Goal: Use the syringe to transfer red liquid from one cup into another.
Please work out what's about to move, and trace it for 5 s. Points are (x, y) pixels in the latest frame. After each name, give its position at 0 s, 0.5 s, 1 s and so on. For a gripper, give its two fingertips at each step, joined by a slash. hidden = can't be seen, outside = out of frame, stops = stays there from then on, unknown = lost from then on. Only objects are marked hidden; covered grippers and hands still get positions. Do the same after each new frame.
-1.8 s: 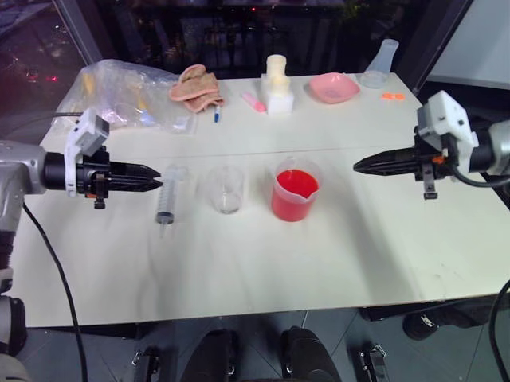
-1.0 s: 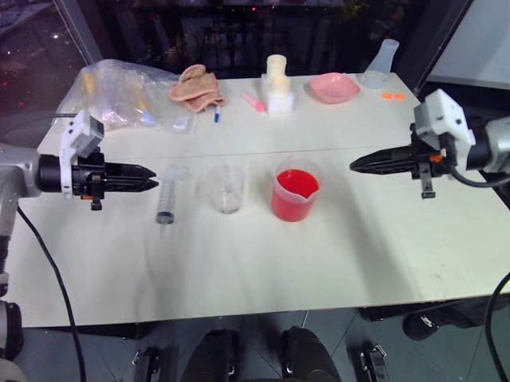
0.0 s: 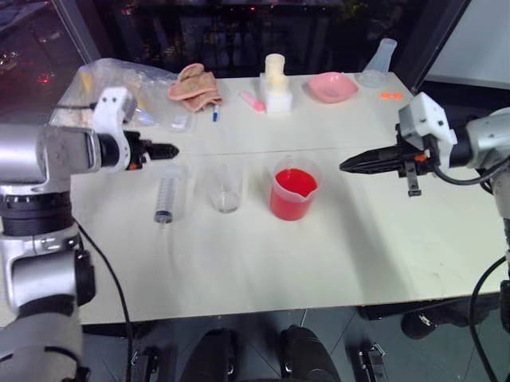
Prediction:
clear plastic syringe: (167, 194) (167, 194) (167, 194) (168, 193) (169, 191) (171, 188) (186, 162) (251, 74) (286, 57) (302, 87) (317, 118)
left gripper: (176, 148)/(178, 152) (152, 153)/(172, 160) (140, 161)/(173, 169) (147, 175)/(177, 181) (154, 183)/(182, 188) (161, 180)/(185, 182) (181, 149)/(200, 147) (257, 44)/(272, 49) (294, 25)/(310, 34) (305, 63)/(325, 74) (316, 101)/(340, 114)
right gripper: (339, 165)/(339, 169) (337, 168)/(337, 172) (337, 170)/(337, 174) (338, 170)/(338, 174) (337, 170)/(337, 174) (335, 170)/(335, 174) (339, 167)/(339, 171) (357, 152)/(355, 155) (363, 132)/(356, 137) (361, 111)/(348, 118) (359, 89)/(339, 99)

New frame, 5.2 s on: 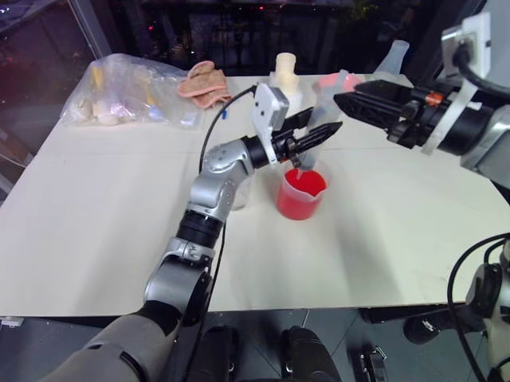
clear plastic syringe: (320, 124) (317, 135) (316, 138) (315, 142) (313, 145) (312, 146) (312, 145) (312, 142) (315, 140) (315, 136) (315, 95)
left gripper: (319, 107)/(343, 123) (314, 116)/(339, 132) (312, 122)/(336, 137) (311, 126)/(335, 141) (309, 129)/(333, 144) (307, 131)/(331, 146) (306, 131)/(330, 146) (305, 133)/(329, 148) (309, 131)/(333, 146) (307, 129)/(331, 143) (306, 81)/(335, 95)
right gripper: (355, 86)/(333, 97) (339, 88)/(311, 99) (330, 95)/(312, 103) (321, 101)/(312, 105) (317, 105)/(311, 109) (315, 107)/(310, 111) (316, 101)/(311, 103) (319, 93)/(314, 95) (335, 88)/(312, 97) (353, 98)/(339, 106) (375, 97)/(362, 104)

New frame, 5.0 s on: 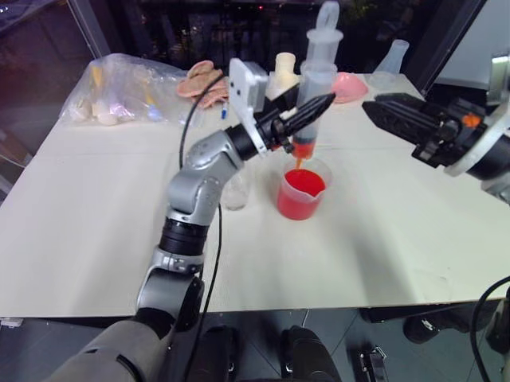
clear plastic syringe: (315, 95) (254, 103) (242, 123) (241, 133) (243, 136) (241, 139) (239, 137) (240, 137) (238, 133) (234, 138) (230, 143)
left gripper: (306, 81)/(335, 95) (245, 92)/(273, 101) (235, 112)/(261, 122) (233, 122)/(259, 131) (235, 126)/(261, 135) (233, 129)/(259, 138) (231, 128)/(256, 137) (232, 126)/(257, 135) (230, 123)/(257, 131) (226, 127)/(253, 135) (222, 131)/(249, 138)
right gripper: (375, 97)/(362, 104) (347, 114)/(335, 123) (314, 104)/(304, 115) (278, 100)/(267, 106) (259, 92)/(247, 96) (243, 88)/(226, 94) (238, 87)/(229, 91) (234, 94)/(226, 97) (227, 99)/(218, 103) (222, 105)/(214, 109) (218, 111)/(210, 115)

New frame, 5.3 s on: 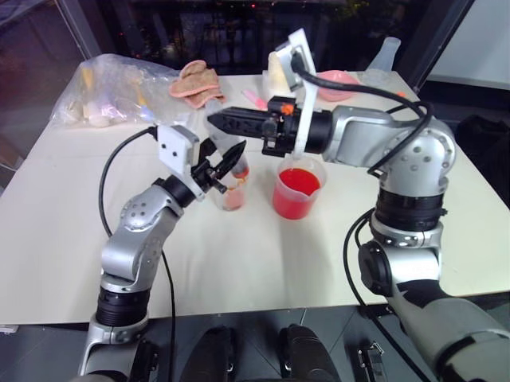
clear plastic syringe: (228, 146) (224, 152) (221, 158) (212, 147) (209, 141) (187, 123) (165, 130) (176, 184) (180, 194) stops
left gripper: (219, 134)/(246, 141) (214, 139)/(241, 146) (210, 143)/(237, 150) (200, 133)/(230, 140) (196, 129)/(227, 135) (176, 107)/(200, 111) (160, 111)/(175, 114) (173, 164)/(189, 171) (177, 173)/(194, 183) (166, 166)/(188, 176) (160, 159)/(183, 175)
right gripper: (215, 115)/(207, 119) (213, 121)/(206, 125) (213, 126)/(206, 130) (225, 129)/(218, 133) (267, 119)/(260, 123) (288, 122)/(280, 125) (283, 137)/(274, 143) (275, 167)/(265, 182) (283, 185)/(276, 206) (290, 184)/(284, 205) (297, 181)/(294, 202)

